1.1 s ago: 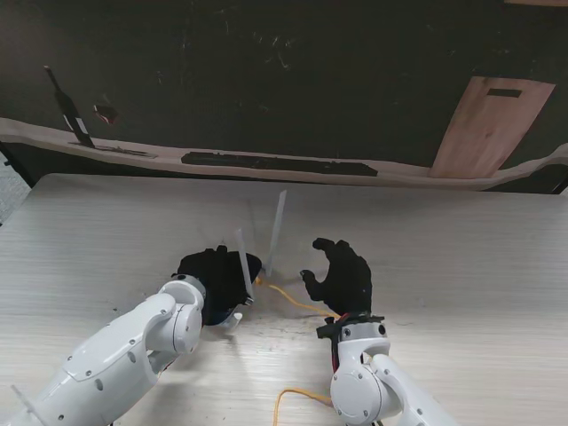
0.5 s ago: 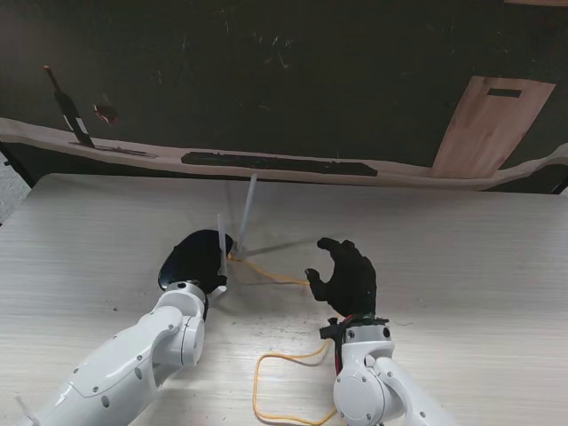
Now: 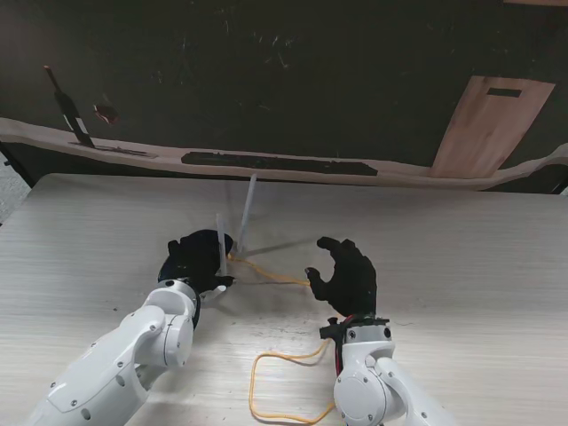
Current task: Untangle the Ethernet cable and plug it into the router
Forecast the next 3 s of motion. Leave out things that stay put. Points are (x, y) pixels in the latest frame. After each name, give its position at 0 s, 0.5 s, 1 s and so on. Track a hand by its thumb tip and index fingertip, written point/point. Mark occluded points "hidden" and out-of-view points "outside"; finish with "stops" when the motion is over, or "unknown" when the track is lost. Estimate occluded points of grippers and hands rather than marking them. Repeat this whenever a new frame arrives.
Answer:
left hand: (233, 280)/(204, 235) (220, 264)/(208, 214) (207, 292)/(202, 234) (203, 335)/(209, 268) (213, 353)/(224, 283) (227, 359)/(242, 291) (231, 355)/(243, 287)
right hand: (307, 270)/(318, 242) (306, 269)/(314, 236) (297, 313)/(293, 262) (302, 343)/(293, 282) (306, 354)/(295, 289) (311, 363)/(297, 292) (311, 366)/(295, 294)

